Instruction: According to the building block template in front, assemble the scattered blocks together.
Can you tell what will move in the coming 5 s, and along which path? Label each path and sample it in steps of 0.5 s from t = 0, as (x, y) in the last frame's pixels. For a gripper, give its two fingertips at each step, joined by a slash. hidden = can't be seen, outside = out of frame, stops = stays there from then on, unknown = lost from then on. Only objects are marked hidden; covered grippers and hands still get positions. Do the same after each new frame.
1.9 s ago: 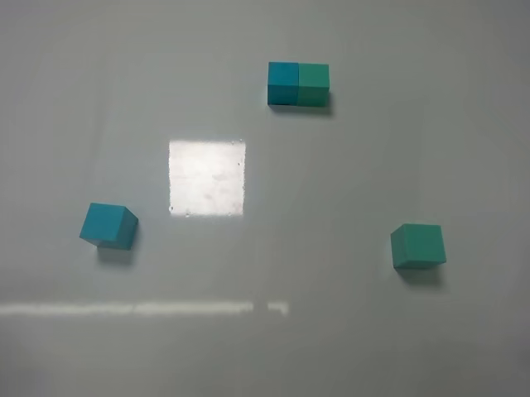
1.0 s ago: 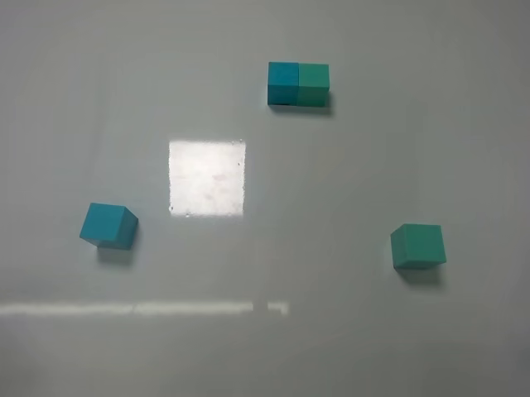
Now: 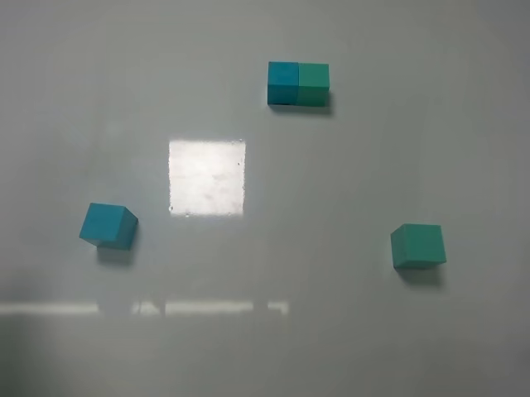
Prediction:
blue cube: (109, 226) (109, 226) (109, 226) (109, 226) (109, 226) (116, 204) (123, 179) hidden hidden hidden hidden
left gripper: outside outside (79, 184)/(61, 253) (98, 191)/(82, 257) (110, 205)/(99, 252) (119, 186)/(108, 228) (134, 160)/(124, 202) (183, 156)/(177, 195) (231, 152)/(229, 189) (262, 150)/(264, 186) (261, 153)/(265, 189)

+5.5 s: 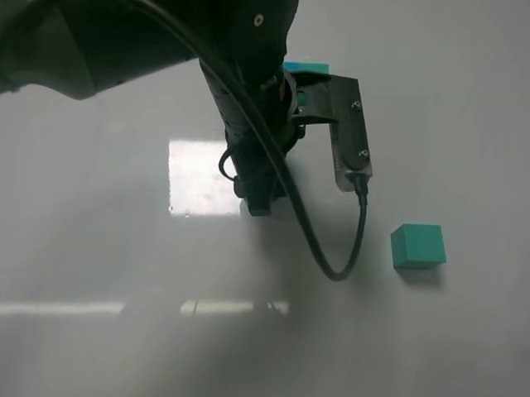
left gripper: (261, 156)/(267, 193) (266, 117)/(274, 171) (226, 73)/(224, 122) (175, 29)/(160, 67) (144, 2)/(121, 33) outside outside outside outside outside outside

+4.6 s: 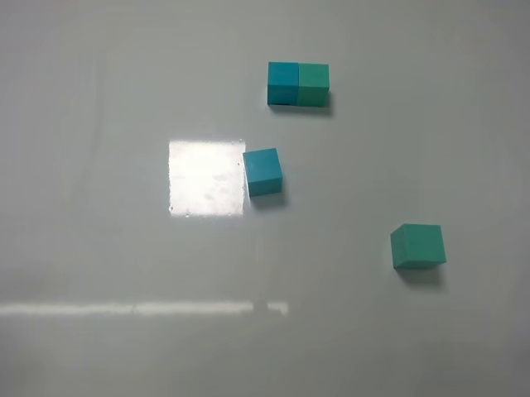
green cube: (418, 246) (418, 246) (418, 246) (418, 246) (418, 246) (418, 246) (418, 246) (416, 235) (396, 177) (347, 143) (305, 152)
right gripper: outside outside outside outside (445, 183)/(439, 255) (403, 210)/(403, 285) (407, 214)/(408, 278) (407, 218)/(405, 257) (386, 163)/(388, 201) (338, 131)/(345, 167) (296, 141)/(305, 175)

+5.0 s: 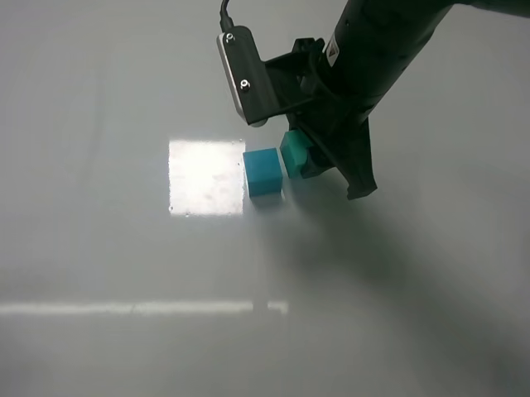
blue cube: (263, 172) (262, 172) (261, 172) (260, 172) (260, 172) (260, 172) (260, 172) (261, 174) (265, 173) (274, 160) (280, 161)
green cube: (301, 153) (297, 162) (294, 166) (293, 164) (293, 165) (293, 165) hidden hidden hidden hidden hidden
right gripper: (293, 142)/(301, 175) (289, 151)/(297, 183) (284, 156)/(292, 188) (279, 156)/(287, 189) (270, 161)/(279, 194) (271, 160)/(279, 193) (268, 164)/(277, 197) (271, 163)/(280, 196) (277, 159)/(284, 192) (289, 149)/(290, 182) (295, 149)/(293, 183)

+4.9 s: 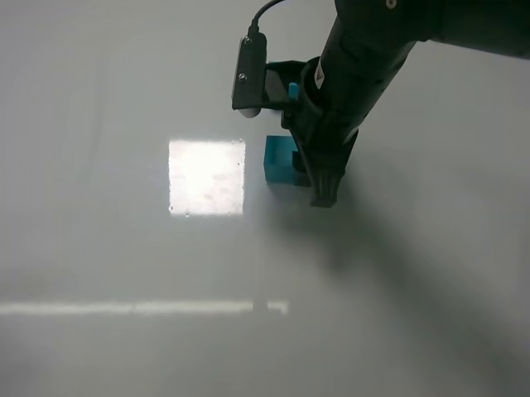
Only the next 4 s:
right gripper: (296, 149)/(295, 182) (291, 149)/(289, 188) (291, 141)/(289, 193) (294, 123)/(292, 178) outside outside outside outside outside

